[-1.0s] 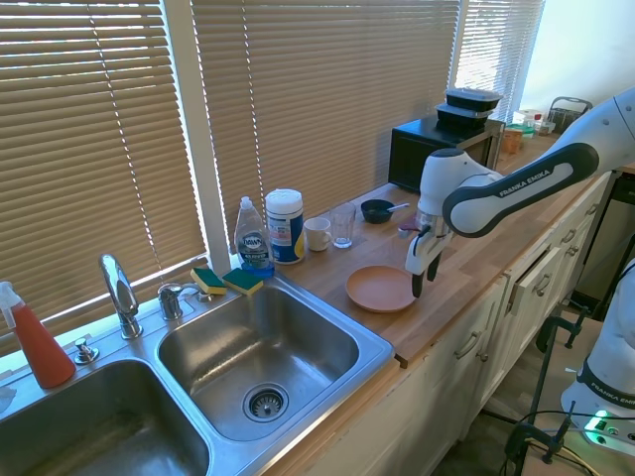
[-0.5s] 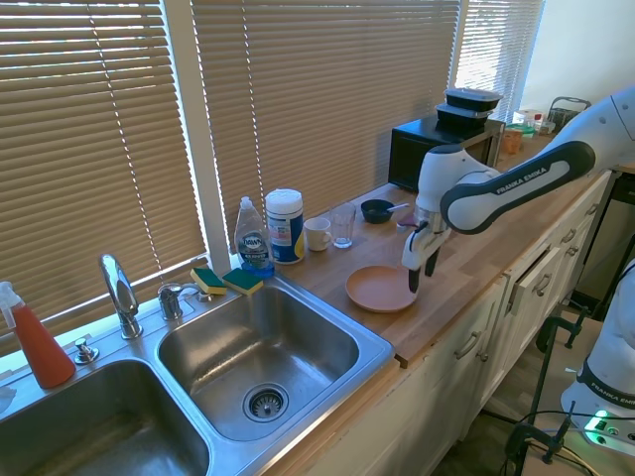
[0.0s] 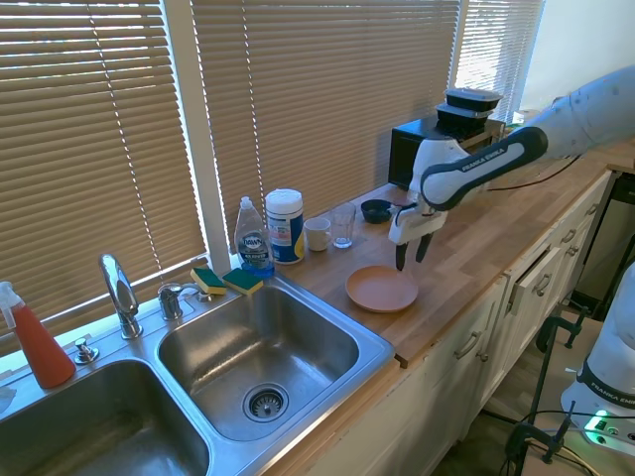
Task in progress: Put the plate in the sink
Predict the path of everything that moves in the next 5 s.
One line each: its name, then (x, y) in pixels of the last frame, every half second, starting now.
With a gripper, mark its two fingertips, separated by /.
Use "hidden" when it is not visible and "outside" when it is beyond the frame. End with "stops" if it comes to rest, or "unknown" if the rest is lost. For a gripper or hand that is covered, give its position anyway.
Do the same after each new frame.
orange plate: (382, 289) (381, 289) (380, 290) (378, 291) (376, 293) (369, 292) (357, 286) (304, 293) (283, 317) (259, 358) (250, 382)
gripper: (416, 264)/(399, 272) (403, 273)/(387, 278) (398, 279)/(384, 284) (394, 282)/(382, 286) (390, 284)/(385, 286) (387, 284)/(387, 284) (374, 275)/(374, 275) (334, 275)/(334, 275) (306, 299)/(306, 299) (278, 338)/(278, 338) (273, 360)/(273, 360)

